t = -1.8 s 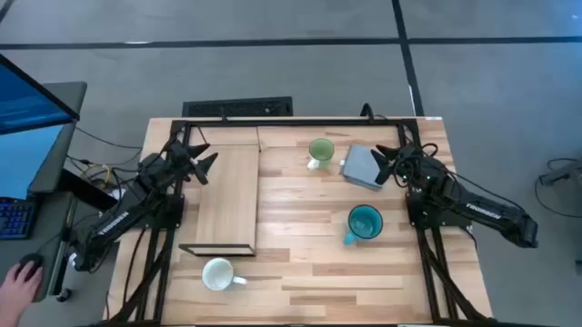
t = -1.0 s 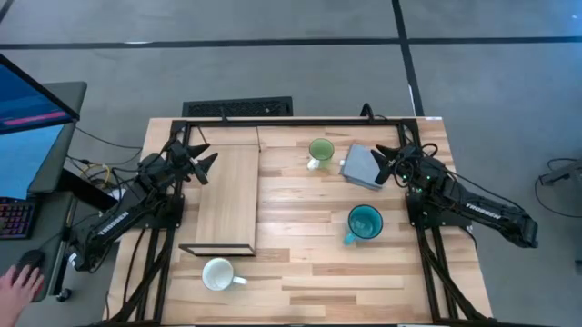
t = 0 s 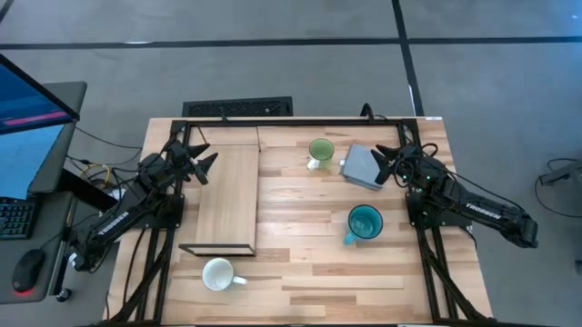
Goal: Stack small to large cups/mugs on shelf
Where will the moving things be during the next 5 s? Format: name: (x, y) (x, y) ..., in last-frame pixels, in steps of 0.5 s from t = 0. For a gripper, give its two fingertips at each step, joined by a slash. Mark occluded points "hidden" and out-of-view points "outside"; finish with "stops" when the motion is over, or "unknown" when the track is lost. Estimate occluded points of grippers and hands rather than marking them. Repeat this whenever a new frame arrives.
robot's right gripper: (371, 150)/(376, 146) (371, 150)/(376, 146) (371, 150)/(376, 146) (371, 150)/(376, 146) (371, 150)/(376, 146) (372, 149)/(377, 145) (377, 139)/(381, 137) (398, 113)/(403, 107) (372, 105)/(379, 99) (354, 114)/(359, 107) (349, 172)/(348, 166)

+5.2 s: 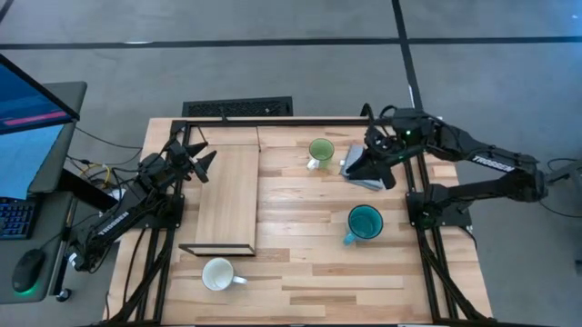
robot's right gripper: (347, 178)/(345, 172) (337, 186)/(336, 180) (335, 211)/(336, 207) (340, 240)/(343, 236) (348, 247)/(353, 245) (348, 244)/(354, 244) (345, 243)/(353, 244) (329, 249)/(341, 251) (328, 255)/(337, 258) (336, 252)/(343, 254) (333, 250)/(345, 254)

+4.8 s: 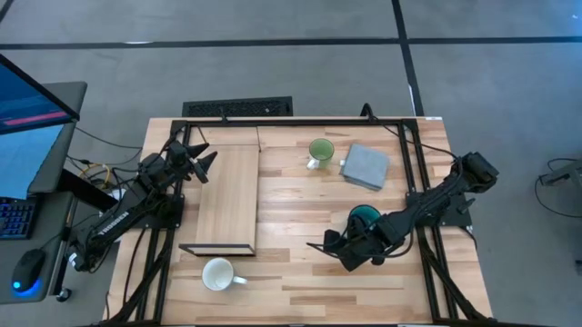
robot's right gripper: (334, 251)/(343, 254) (339, 245)/(354, 249) (338, 236)/(353, 241) (343, 239)/(359, 244) (343, 233)/(358, 239) (354, 235)/(370, 240) (364, 237)/(381, 240) (363, 238)/(380, 240) (363, 238)/(379, 240) (363, 234)/(371, 236) (363, 232)/(368, 233)

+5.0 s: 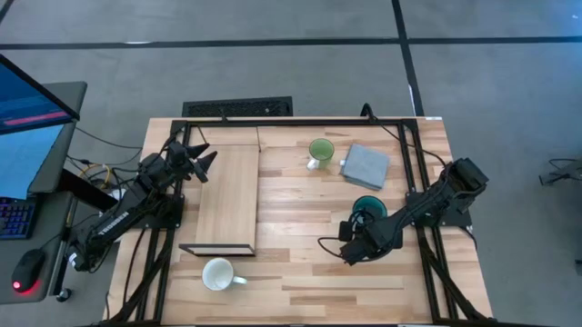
teal mug: (369, 214) (347, 205) (325, 196) (302, 179) (279, 154) (262, 154) (248, 161) (241, 168) (240, 168) (239, 166) (238, 163)
robot's right gripper: (363, 232)/(368, 233) (353, 226)/(358, 225) (331, 215)/(335, 212) (312, 193)/(315, 189) (289, 166)/(292, 162) (274, 159)/(276, 155) (262, 171)/(264, 166) (259, 178)/(261, 174) (252, 178)/(254, 174) stops

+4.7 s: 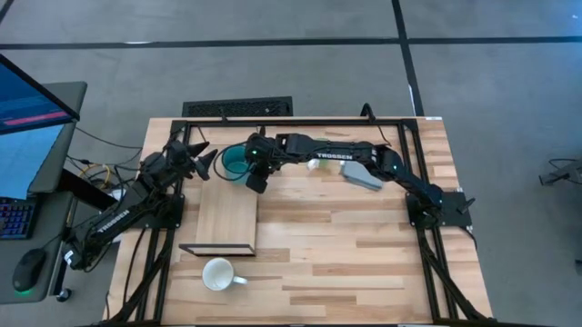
teal mug: (238, 164) (238, 162) (238, 160) (237, 157) (236, 158) (239, 158) (237, 158) (235, 157) (234, 157) (234, 153) (234, 152)
robot's left gripper: (209, 143)/(217, 150) (203, 133)/(210, 142) stops
robot's right gripper: (252, 174)/(254, 170) (253, 173)/(254, 169) (252, 170)/(254, 166) (251, 165)/(253, 161) (252, 166)/(253, 162) (254, 165)/(255, 161) (253, 170)/(254, 165) (253, 173)/(254, 168) (251, 171)/(252, 165) (250, 163)/(251, 158) (251, 165)/(252, 159)

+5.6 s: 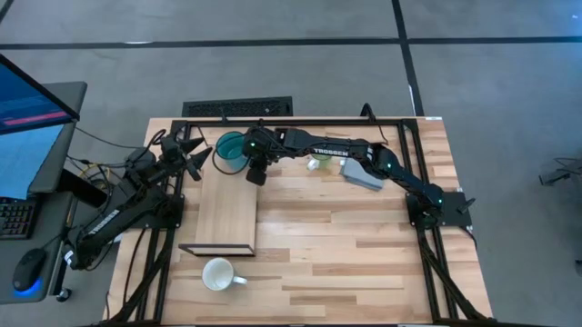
teal mug: (234, 152) (234, 152) (233, 155) (232, 160) stops
robot's right gripper: (250, 165)/(252, 159) (248, 164)/(251, 158) (250, 167)/(252, 162) (249, 179)/(251, 173) (250, 178)/(251, 172) (248, 177)/(249, 171) (248, 180)/(250, 168) (252, 171)/(254, 159) stops

